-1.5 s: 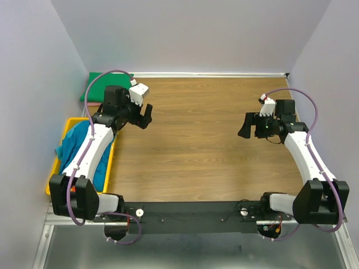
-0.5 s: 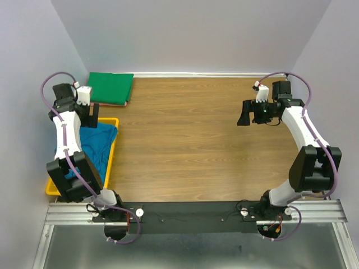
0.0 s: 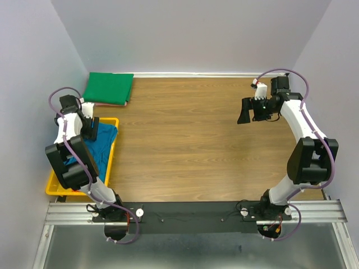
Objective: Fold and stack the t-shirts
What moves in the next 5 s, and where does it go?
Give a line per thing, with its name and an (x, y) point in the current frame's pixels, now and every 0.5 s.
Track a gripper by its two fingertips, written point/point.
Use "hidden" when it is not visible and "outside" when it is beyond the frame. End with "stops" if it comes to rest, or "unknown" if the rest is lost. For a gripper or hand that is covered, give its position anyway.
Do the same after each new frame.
blue t-shirt: (87, 152) (88, 137) (88, 121) (99, 74) (151, 51) (196, 122) (200, 126) (200, 125) (201, 121) (203, 104) (205, 88)
robot's left gripper: (79, 138)/(94, 139) (85, 134)/(85, 134) (73, 96)/(73, 96) (73, 51)/(73, 51) (146, 17)/(146, 17) (171, 72)/(182, 89) (173, 116)/(180, 127) (175, 137)/(179, 143) (172, 129)/(172, 129) (160, 80)/(160, 80) (147, 60)/(147, 60)
robot's right gripper: (238, 122)/(252, 120) (239, 123)/(252, 121) (239, 123)/(252, 121) (239, 123)/(252, 120) (240, 123)/(253, 121) (245, 129)/(260, 124) (238, 130)/(251, 125) (225, 130)/(235, 125) (230, 118)/(230, 118) (238, 87)/(238, 87) (249, 69)/(249, 69)

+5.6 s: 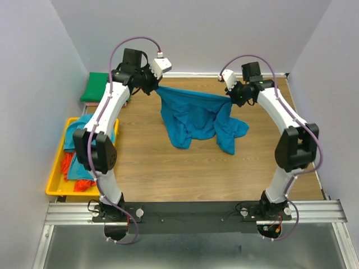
blue t-shirt: (199, 117) (195, 119) (195, 119) (195, 119) (195, 119) (196, 122) (198, 123) (198, 124) (193, 132) (189, 140) (188, 141)
robot's left gripper: (157, 86)/(157, 86) (142, 90)/(150, 96) (158, 125)/(164, 131) (165, 129)/(169, 134) (165, 131)/(168, 135) (150, 140)/(150, 140) (137, 132)/(137, 133) (164, 136)/(166, 143) (162, 152)/(162, 152) (148, 150)/(147, 157) (148, 139)/(148, 147)
robot's right gripper: (234, 102)/(234, 102) (238, 112)/(245, 107) (237, 132)/(244, 129) (235, 139)/(241, 136) (237, 134)/(240, 133) (250, 130)/(250, 130) (256, 132)/(256, 132) (257, 127)/(257, 127) (258, 126)/(258, 126) (255, 127)/(261, 123) (254, 137)/(261, 133)

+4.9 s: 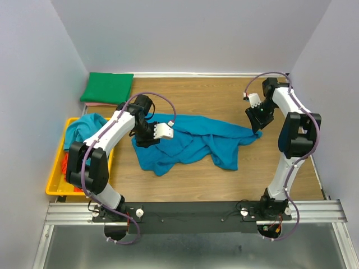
blue t-shirt: (188, 141) (188, 141) (188, 141) (188, 141) (188, 141) (188, 141) (188, 141) (188, 141) (188, 141) (188, 141) (195, 128)
robot's left gripper: (148, 139)/(147, 147) (149, 137)/(149, 145) (149, 134)/(149, 142) (149, 132)/(149, 140) (154, 129)/(155, 135) (159, 144)/(158, 151) (158, 141)/(157, 148) (165, 148)/(163, 155) (170, 148)/(168, 154) (170, 151)/(170, 151) (153, 84)/(153, 84)
robot's right gripper: (254, 133)/(260, 129) (257, 138)/(264, 134) (257, 134)/(262, 131) (258, 135)/(262, 133) (261, 131)/(261, 131) (261, 128)/(261, 128) (261, 129)/(261, 129) (261, 129)/(261, 129) (261, 129)/(261, 129) (261, 129)/(261, 129) (268, 102)/(268, 102)

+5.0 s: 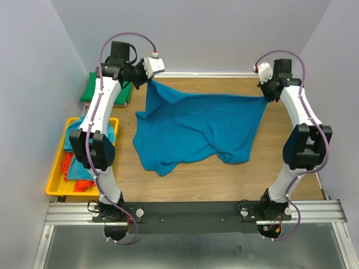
blue t-shirt: (195, 127) (203, 96) (197, 64) (208, 86) (210, 135) (207, 139) (204, 136) (201, 133) (201, 133) (201, 136) (201, 145)
robot's left gripper: (152, 80)/(152, 80) (141, 49)/(141, 49) (108, 27)/(108, 27) (69, 55)/(69, 55) (120, 70)/(120, 70) (146, 92)/(146, 92) (151, 81)/(151, 81) (143, 75)/(148, 80) (144, 134)/(145, 137) (143, 154)/(143, 154) (139, 150)/(139, 150)
robot's right gripper: (269, 98)/(269, 98) (285, 53)/(285, 53) (317, 29)/(317, 29) outside (289, 63)/(289, 63) (260, 96)/(260, 96) (258, 89)/(258, 89) (257, 95)/(268, 88) (258, 132)/(262, 129) (260, 146)/(262, 145) (263, 151)/(265, 149)

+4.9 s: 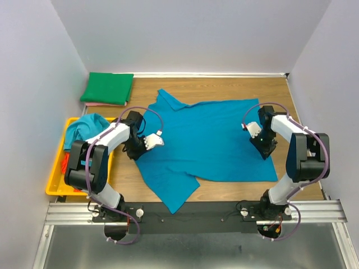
robot's left gripper: (137, 159)/(137, 159) (149, 132)/(149, 132) (145, 145)/(145, 145) (150, 82)/(154, 85) (153, 83)/(160, 86) (154, 91)/(159, 93) (156, 93)/(160, 94) (160, 94)/(160, 94) (162, 84)/(162, 84) (160, 85)/(160, 85) (155, 99)/(155, 99)
robot's right gripper: (264, 158)/(266, 157) (258, 148)/(260, 147) (259, 153)/(261, 152) (261, 105)/(265, 103) (258, 102)/(265, 99) (254, 102)/(260, 98) (252, 103)/(257, 101) (254, 102)/(254, 102) (254, 103)/(254, 103) (258, 100)/(258, 100) (261, 105)/(261, 105)

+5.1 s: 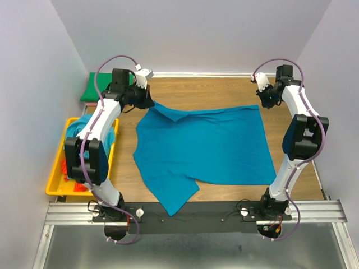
robot's left gripper: (154, 104)/(154, 104) (153, 114)/(153, 114) (155, 110)/(155, 110) (155, 109)/(155, 109) (155, 108)/(155, 108) (155, 105)/(155, 105) (153, 101)/(153, 101) (151, 93)/(151, 93) (148, 106)/(148, 106) (148, 130)/(148, 130) (146, 137)/(146, 137)
robot's right gripper: (262, 106)/(262, 106) (260, 113)/(263, 111) (254, 108)/(258, 104) (251, 111)/(255, 107) (252, 109)/(254, 107) (253, 107)/(253, 107) (260, 101)/(260, 101) (266, 103)/(266, 103) (269, 107)/(269, 107) (271, 114)/(271, 114) (268, 129)/(268, 129)

